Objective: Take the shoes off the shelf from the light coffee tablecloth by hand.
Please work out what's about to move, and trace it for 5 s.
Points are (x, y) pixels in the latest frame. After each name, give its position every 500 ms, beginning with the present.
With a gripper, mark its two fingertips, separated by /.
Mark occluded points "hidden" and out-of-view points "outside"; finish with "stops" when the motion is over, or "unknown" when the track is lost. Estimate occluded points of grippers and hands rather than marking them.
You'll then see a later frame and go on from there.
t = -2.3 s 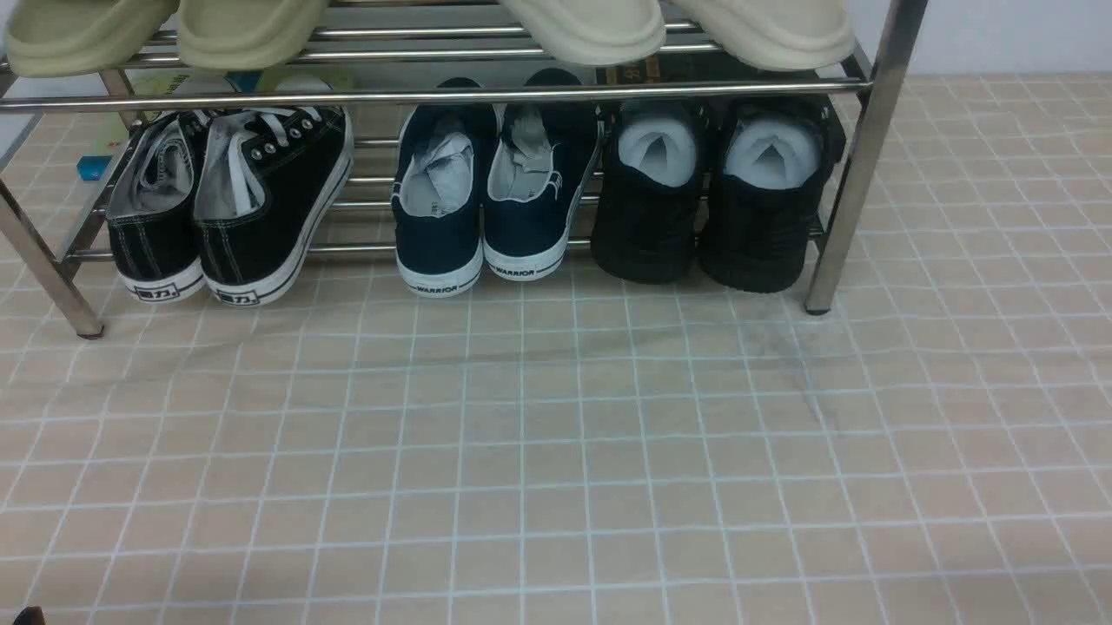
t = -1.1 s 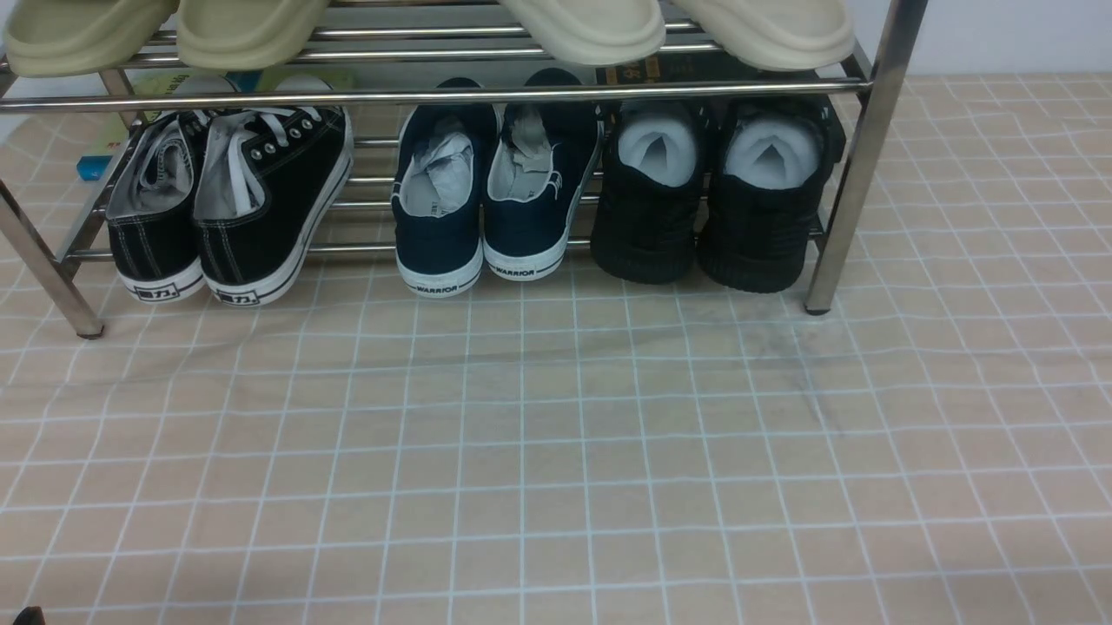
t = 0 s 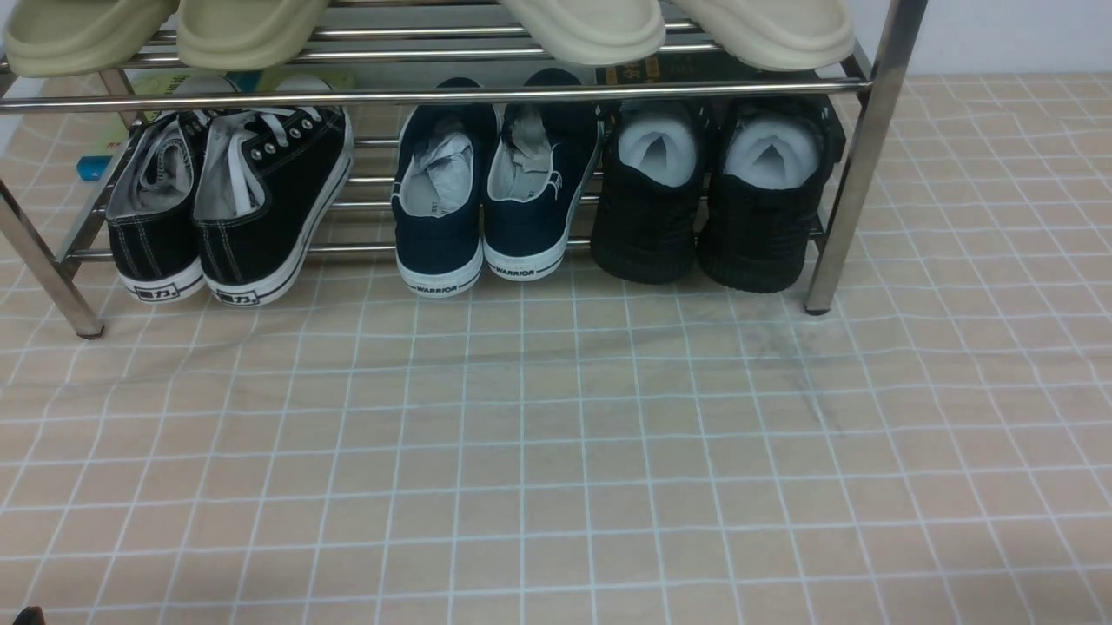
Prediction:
robot's right gripper: outside outside (1032, 370)/(1034, 370) (738, 355)/(740, 354) (595, 185)/(639, 179) (581, 164)/(643, 145) (603, 185)/(640, 173) (636, 152)/(636, 152) (630, 155)/(643, 151) (584, 173)/(657, 142) (603, 210)/(642, 192)

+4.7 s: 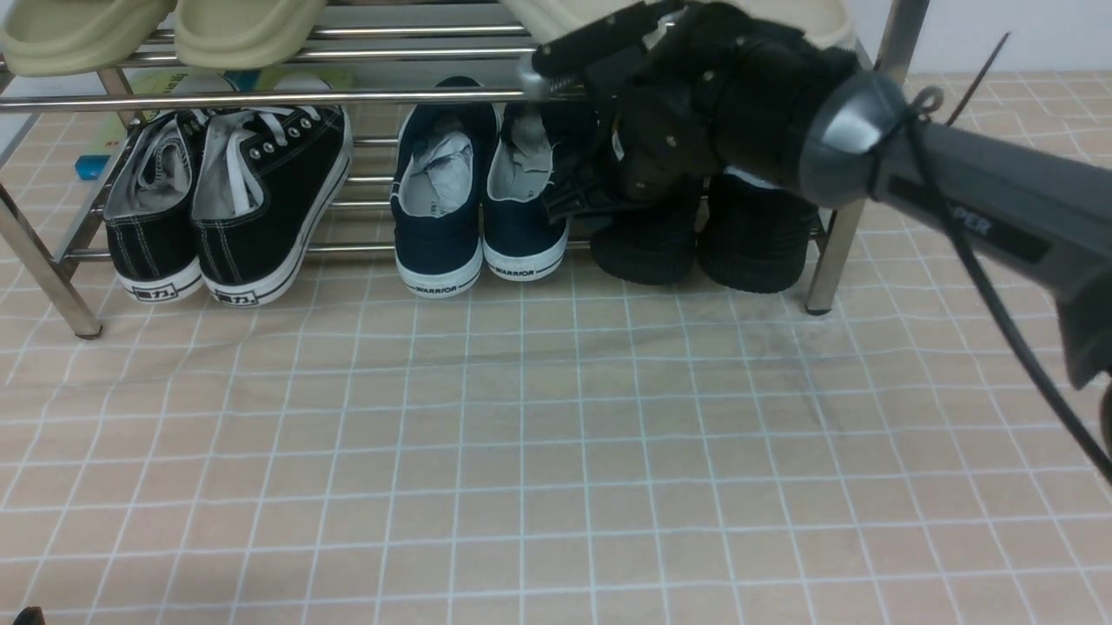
black knit sneaker: (652, 182) (655, 186) (673, 189) (690, 231) (648, 417) (629, 432) (602, 434) (576, 456) (568, 467) stops
robot's right gripper: (587, 201)/(651, 172) (622, 197)/(627, 195) (638, 171)/(642, 170) (645, 150)/(649, 148) (603, 385)/(608, 381) (598, 469)/(602, 464) (549, 430)/(553, 426) (507, 493)/(536, 464) (538, 288)/(541, 285) (728, 184)/(739, 181) (712, 200)/(768, 182)

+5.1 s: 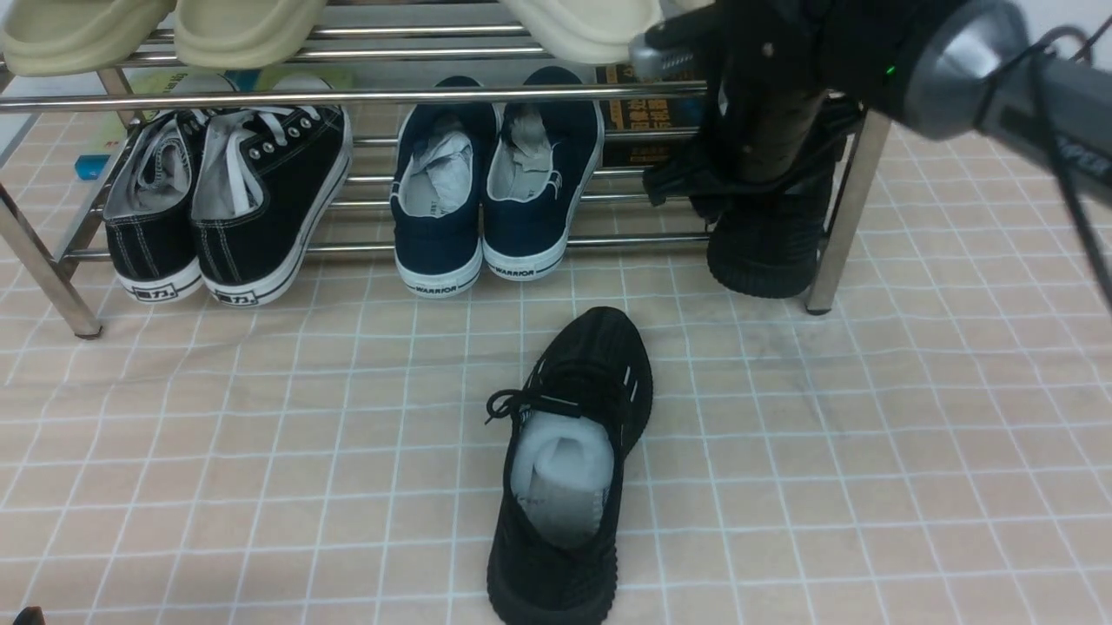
black knit sneaker: (775, 187) (758, 191) (740, 194) (781, 291) (817, 434) (763, 434) (734, 441) (711, 464) stops
robot's right gripper: (708, 209)/(762, 190) (719, 217)/(752, 202) (693, 207)/(695, 206) (790, 327)/(793, 326) (775, 454)/(779, 453) (709, 455)/(713, 454) (678, 463)/(683, 462) (621, 475)/(673, 463) (719, 260)/(733, 251) outside (1015, 428)/(1016, 427)

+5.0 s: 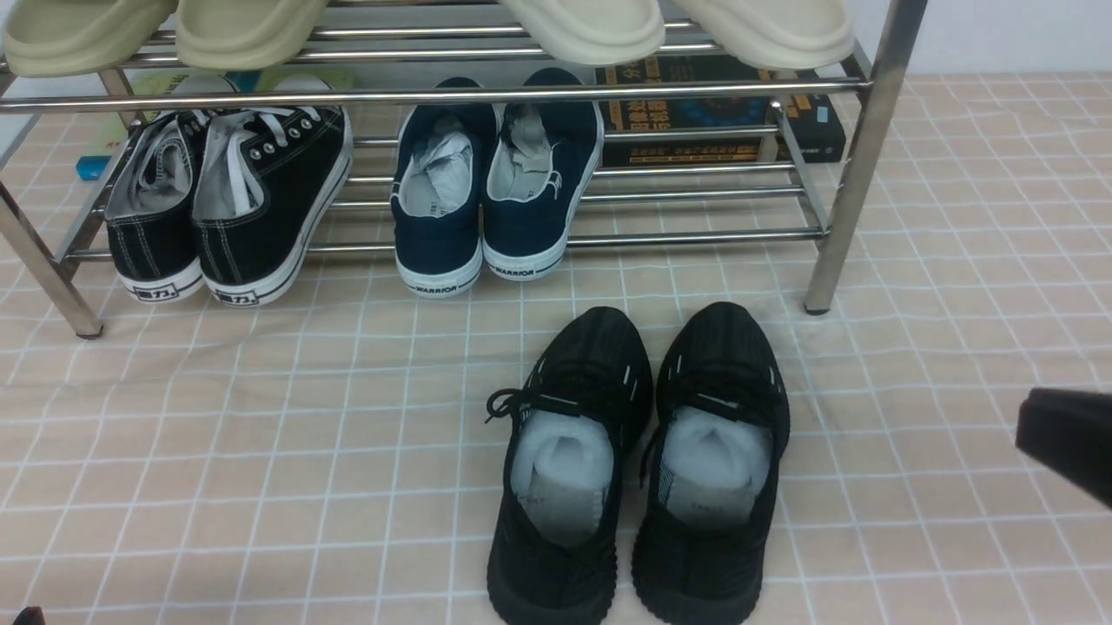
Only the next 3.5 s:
robot's right gripper: (1018, 424)/(1019, 423) (1005, 468)/(1007, 465) (1013, 506)/(1017, 502) outside outside outside stops

